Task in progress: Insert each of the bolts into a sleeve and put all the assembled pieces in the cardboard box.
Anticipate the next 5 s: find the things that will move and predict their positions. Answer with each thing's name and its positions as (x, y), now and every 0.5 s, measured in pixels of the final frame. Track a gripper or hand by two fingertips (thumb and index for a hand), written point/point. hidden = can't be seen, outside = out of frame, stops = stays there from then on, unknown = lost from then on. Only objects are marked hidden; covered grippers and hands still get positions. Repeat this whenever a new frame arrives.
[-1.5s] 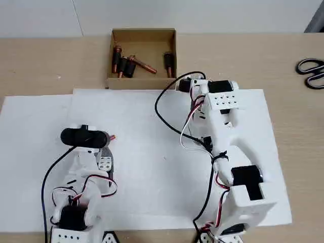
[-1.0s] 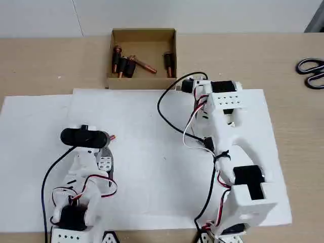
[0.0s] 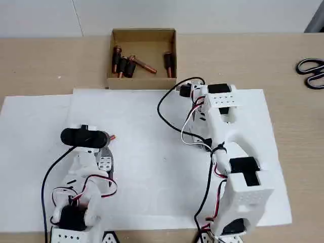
black sleeve: (208, 145) (214, 142) (221, 139) (228, 136) hidden hidden hidden hidden hidden hidden hidden
left gripper: (100, 133)/(105, 132) (94, 125)/(99, 124) (88, 116)/(94, 116) (83, 108)/(88, 108) (81, 111)/(86, 110) (80, 121)/(84, 119) (78, 130)/(84, 126) (79, 139)/(91, 134) (77, 145)/(94, 143) (70, 147)/(86, 152) (70, 148)/(84, 154)
right gripper: (201, 147)/(213, 144) (208, 142)/(220, 140) (215, 138)/(228, 136) (223, 133)/(235, 132) (237, 141)/(249, 141) (244, 146)/(256, 146) stops

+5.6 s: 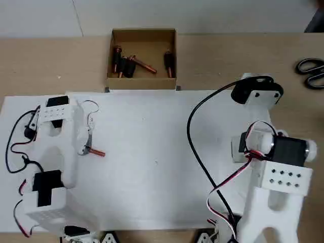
copper bolt: (89, 149) (88, 148) (88, 148) (91, 144) (96, 143) (101, 143) (105, 143) (105, 143) (105, 144) (106, 144) (106, 135)
cardboard box: (142, 59) (142, 59) (142, 59) (129, 44) (124, 39) (124, 39) (135, 54) (142, 57) stops
copper bolt with black sleeve: (116, 59) (116, 59) (116, 59) (108, 47) (103, 42) (101, 43) (110, 58) (116, 57) (116, 57) (116, 57) hidden
copper bolt with black sleeve: (122, 67) (122, 67) (122, 67) (112, 55) (107, 49) (106, 50) (115, 65) (122, 65) stops
black sleeve: (130, 69) (130, 69) (130, 69) (117, 57) (113, 53) (112, 54) (121, 69) (128, 70) stops
copper bolt: (142, 64) (142, 64) (142, 64) (124, 54) (117, 49) (117, 50) (127, 65) (133, 66) stops
copper bolt with black sleeve: (169, 64) (169, 64) (169, 64) (133, 53) (124, 49) (124, 49) (133, 65) (141, 66) stops
left gripper: (78, 149)/(86, 153) (78, 145)/(84, 150) (82, 145)/(91, 143) (87, 141)/(96, 143) (93, 139)/(101, 141) (100, 137)/(107, 140) (105, 136)/(113, 139) (105, 135)/(113, 139) (105, 139)/(113, 143) (106, 141)/(113, 146) (105, 130)/(113, 134)
right gripper: (245, 147)/(257, 147) (245, 147)/(257, 147) (245, 147)/(257, 147) (244, 149)/(256, 149) (244, 149)/(256, 149) (244, 149)/(256, 149) (244, 148)/(256, 148) (244, 148)/(256, 148) (244, 148)/(256, 148) (244, 148)/(256, 148) (235, 147)/(247, 146)
hand on the left: outside (187, 59)/(181, 64) (181, 67)/(173, 68) (166, 48)/(159, 54) (163, 42)/(156, 47) (165, 42)/(159, 48) (175, 59)/(169, 65) (182, 62)/(177, 69) (156, 66)/(135, 63) (151, 66)/(122, 46) outside
hand on the right: outside (212, 48)/(209, 42) (198, 62)/(195, 54) (173, 55)/(171, 47) (163, 56)/(162, 48) (167, 59)/(165, 49) (213, 58)/(205, 46) (215, 61)/(208, 49) (215, 62)/(208, 50) (215, 62)/(208, 50) (210, 66)/(197, 53)

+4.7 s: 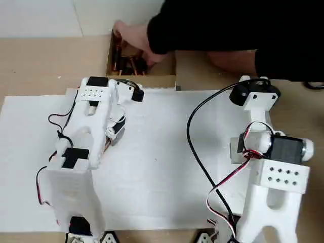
copper bolt: (106, 144) (106, 129) (104, 113) (94, 91) (89, 93) (96, 111) (113, 124) (124, 130) (138, 139) (141, 142) (143, 142)
black sleeve: hidden hidden hidden hidden hidden hidden (161, 151) (157, 151) (156, 151) stops
left gripper: (106, 141)/(113, 146) (105, 123)/(113, 127) (103, 105)/(112, 108) (89, 82)/(100, 83) (77, 82)/(90, 80) (82, 102)/(95, 98) (100, 118)/(112, 114) (110, 124)/(123, 120) (125, 132)/(138, 128) (128, 134)/(141, 131) (130, 133)/(143, 131)
right gripper: (244, 148)/(256, 148) (229, 147)/(241, 145) (216, 144)/(228, 141) (202, 138)/(214, 134) (191, 138)/(203, 133) (181, 142)/(192, 136) (164, 150)/(174, 143) (151, 153)/(161, 146) (149, 152)/(160, 145) (147, 154)/(158, 146) (147, 154)/(158, 146)
hand on the right: (215, 61)/(208, 50) (207, 69)/(190, 55) (201, 76)/(176, 61) outside outside outside outside outside outside outside outside

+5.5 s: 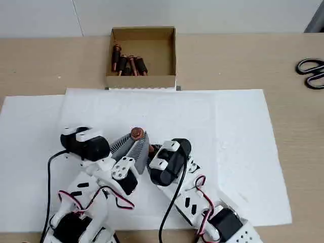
copper bolt: (144, 142) (149, 153) (151, 156) (152, 157) (152, 158) (169, 151) (194, 139) (198, 102) (185, 53) (174, 38) (165, 44)
black sleeve: (154, 152) (152, 156) (151, 156) (151, 157) (151, 158) (168, 151) (194, 138) (198, 101) (185, 53) (174, 37) (165, 44)
left gripper: (133, 133)/(146, 132) (139, 146)/(152, 145) (143, 150)/(155, 149) (137, 142)/(147, 143) (131, 134)/(138, 137) (88, 122)/(93, 121) (78, 120)/(83, 119) (89, 134)/(94, 133) (94, 145)/(99, 144) (93, 143)/(97, 141) (91, 139)/(95, 138)
right gripper: (148, 154)/(159, 146) (145, 157)/(156, 149) (145, 157)/(156, 149) (145, 157)/(156, 149) (145, 158)/(156, 150) (161, 151)/(173, 144) (186, 135)/(199, 131) (190, 98)/(204, 95) (178, 52)/(191, 49) (169, 37)/(180, 35) (160, 45)/(171, 42)

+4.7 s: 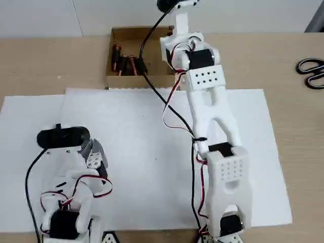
copper bolt: (171, 39) (161, 48) (163, 53) (167, 56) stops
black sleeve: (171, 38) (161, 48) hidden hidden hidden hidden (167, 60) stops
left gripper: (91, 140)/(95, 139) (91, 139)/(95, 138) (91, 139)/(95, 139) (92, 140)/(96, 140) (92, 140)/(96, 140) (92, 140)/(96, 140) (92, 141)/(96, 140) (92, 143)/(97, 142) (94, 146)/(98, 146) (95, 150)/(100, 150) (96, 152)/(101, 152)
right gripper: (166, 39)/(177, 36) (156, 49)/(167, 46) (153, 46)/(172, 39) (157, 41)/(179, 36) (166, 46)/(187, 41) (175, 46)/(194, 41) (213, 79)/(228, 76) (230, 108)/(241, 105) (228, 126)/(236, 125) (226, 145)/(232, 145) (223, 154)/(228, 154)

